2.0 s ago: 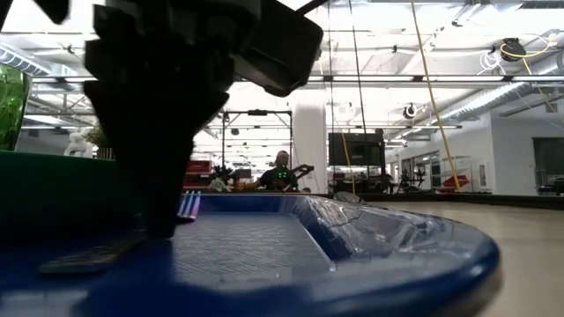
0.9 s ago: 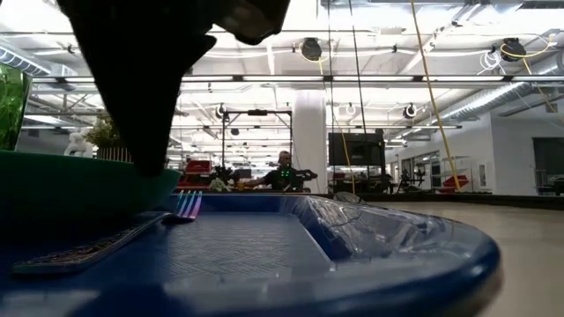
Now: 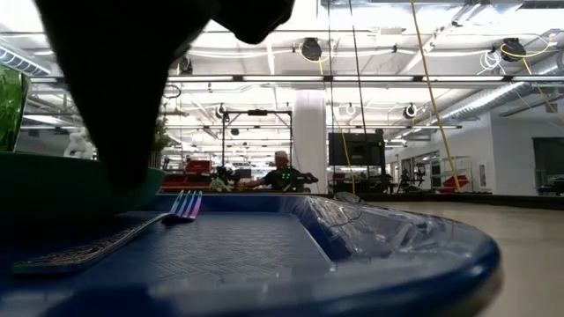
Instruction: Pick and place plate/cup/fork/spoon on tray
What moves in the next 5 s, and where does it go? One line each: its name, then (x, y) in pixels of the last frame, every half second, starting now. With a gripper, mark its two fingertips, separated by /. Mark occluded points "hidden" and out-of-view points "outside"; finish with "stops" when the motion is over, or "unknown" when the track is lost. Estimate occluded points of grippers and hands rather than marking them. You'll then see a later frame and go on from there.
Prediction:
left gripper: (125, 189)/(132, 186) (104, 213)/(113, 208) (83, 236)/(94, 231) (66, 252)/(79, 247) (47, 255)/(59, 250) (39, 256)/(52, 251) (70, 258)/(85, 252) (149, 188)/(158, 184) (224, 102)/(230, 100) (259, 35)/(264, 32) (265, 11)/(270, 9)
right gripper: outside outside outside outside outside outside outside outside outside (395, 41)/(399, 55) (355, 98)/(363, 117)

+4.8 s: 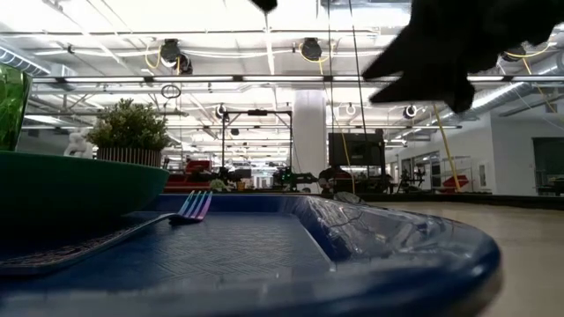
spoon with teal handle: (375, 207) (375, 207) (375, 207) (375, 207) (375, 207) (375, 207) (410, 211) (436, 176) (362, 124) (288, 72) (214, 19)
right gripper: (362, 76)/(369, 100) (344, 131)/(354, 144) (353, 173)/(372, 177) (359, 189)/(381, 191) (362, 199)/(385, 202) (365, 210)/(389, 212) (384, 210)/(392, 211) (398, 180)/(406, 180) (336, 125)/(344, 128) (274, 70)/(282, 75) (211, 15)/(220, 23)

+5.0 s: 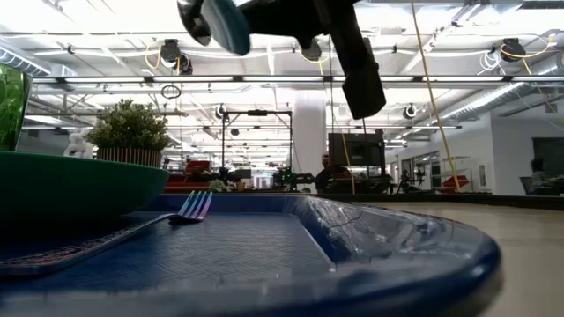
spoon with teal handle: (214, 19) hidden (199, 21) (196, 35) (222, 55) (237, 113) (253, 171) (252, 196) (250, 221) (249, 236) (249, 236)
right gripper: (211, 15)/(220, 23) outside (189, 33)/(197, 43) (178, 62)/(189, 73) (216, 65)/(226, 72) (229, 122)/(238, 126) (242, 179)/(251, 180) (236, 192)/(250, 198) (229, 206)/(249, 216) (219, 173)/(240, 184) (202, 69)/(218, 80)

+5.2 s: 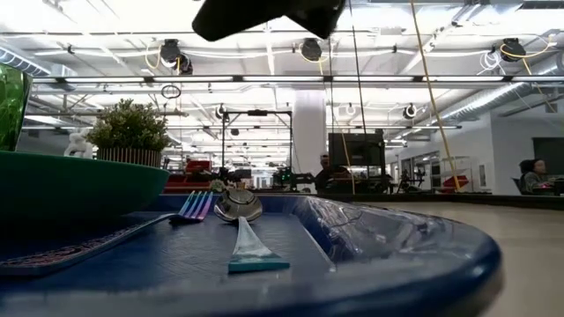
spoon with teal handle: (249, 236) (249, 236) (248, 236) (236, 238) (223, 238) (214, 235) stops
right gripper: (196, 28)/(210, 38) (226, 144)/(243, 152) (250, 230)/(269, 240) (241, 237)/(255, 247) (227, 238)/(237, 248) (207, 226)/(216, 237) (202, 215)/(212, 225) (209, 229)/(218, 240) (213, 236)/(223, 246) (203, 212)/(213, 222) (192, 185)/(202, 195)

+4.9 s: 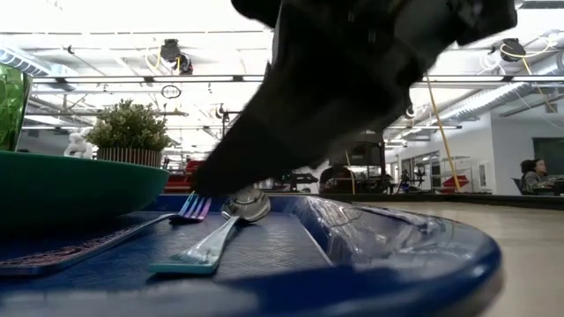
left gripper: outside outside outside outside outside outside (199, 19)/(198, 23) (184, 49)/(183, 53) (172, 58)/(170, 62) (157, 21)/(156, 25) (148, 9)/(146, 13)
right gripper: (192, 185)/(202, 195) outside outside outside outside (437, 19)/(438, 14) (431, 25)/(433, 21) stops

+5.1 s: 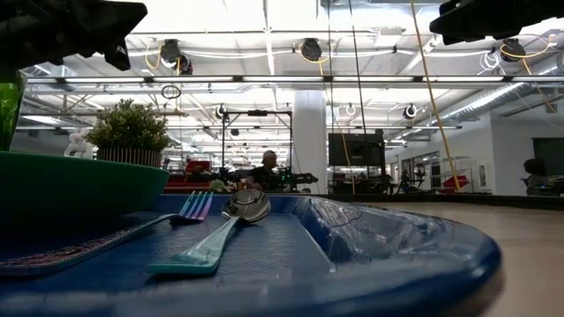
left gripper: (146, 8)/(144, 12) (145, 30)/(143, 34) (144, 52)/(142, 56) (140, 66)/(138, 69) (134, 55)/(133, 59) (124, 56)/(123, 60) stops
right gripper: (430, 28)/(432, 25) (430, 29)/(432, 26) (430, 30)/(432, 26) (430, 30)/(432, 26) (430, 30)/(432, 26) (430, 30)/(432, 26) (430, 28)/(432, 25) (430, 28)/(432, 25) (430, 28)/(432, 25) (428, 19)/(429, 15) (426, 10)/(428, 7)

